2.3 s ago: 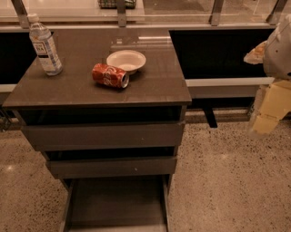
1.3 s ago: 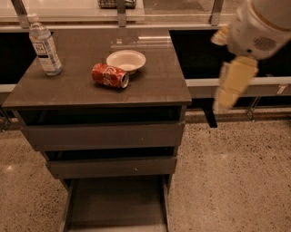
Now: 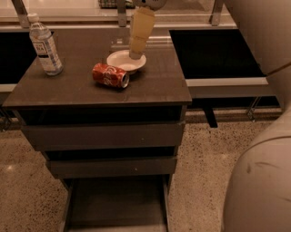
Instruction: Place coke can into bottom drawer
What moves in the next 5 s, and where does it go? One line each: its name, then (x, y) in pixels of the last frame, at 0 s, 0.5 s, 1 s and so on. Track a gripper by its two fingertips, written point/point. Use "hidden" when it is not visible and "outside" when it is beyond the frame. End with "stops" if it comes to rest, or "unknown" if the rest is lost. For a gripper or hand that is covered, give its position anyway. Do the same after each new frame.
red coke can: (110, 76) (110, 76) (110, 76) (110, 76) (108, 75) (104, 74) (105, 66) (107, 55) (100, 65) (88, 87) (85, 96)
white bowl: (126, 62) (126, 62) (126, 62) (126, 62) (120, 59) (114, 56) (117, 59) stops
robot gripper: (135, 57)/(133, 5) (124, 66)/(126, 21) (113, 76)/(120, 37) (103, 84)/(113, 51) (100, 84)/(108, 60) (99, 81)/(105, 66) (100, 74)/(106, 58) (102, 63)/(108, 48) (95, 75)/(101, 58) (84, 97)/(89, 79) (81, 107)/(86, 87)

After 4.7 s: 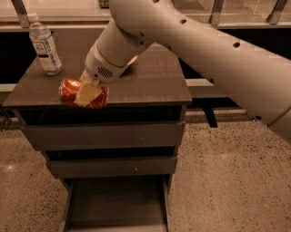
red coke can: (84, 94) (89, 103) (100, 126) (111, 153) (116, 161) (124, 172) (135, 192) (134, 194) (135, 201) (139, 210) (139, 215)
robot gripper: (80, 105)/(85, 86) (85, 114)/(90, 95) (97, 135)/(100, 118) (108, 163)/(111, 146) (113, 171)/(116, 155) (122, 181)/(123, 166) (134, 199)/(132, 184) (134, 202)/(132, 187) (135, 208)/(134, 194) (138, 218)/(137, 203) (137, 222)/(137, 208)

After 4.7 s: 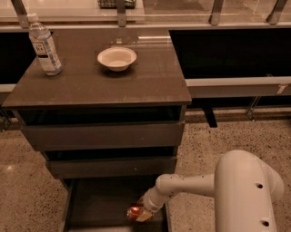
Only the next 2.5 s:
red coke can: (140, 213) (138, 215) (136, 217) (135, 219) (133, 221) (132, 222)
robot gripper: (139, 221)/(138, 207) (137, 223)/(137, 209) (135, 225)/(135, 211) (135, 227)/(135, 208) (135, 230)/(135, 205) (135, 230)/(135, 203)

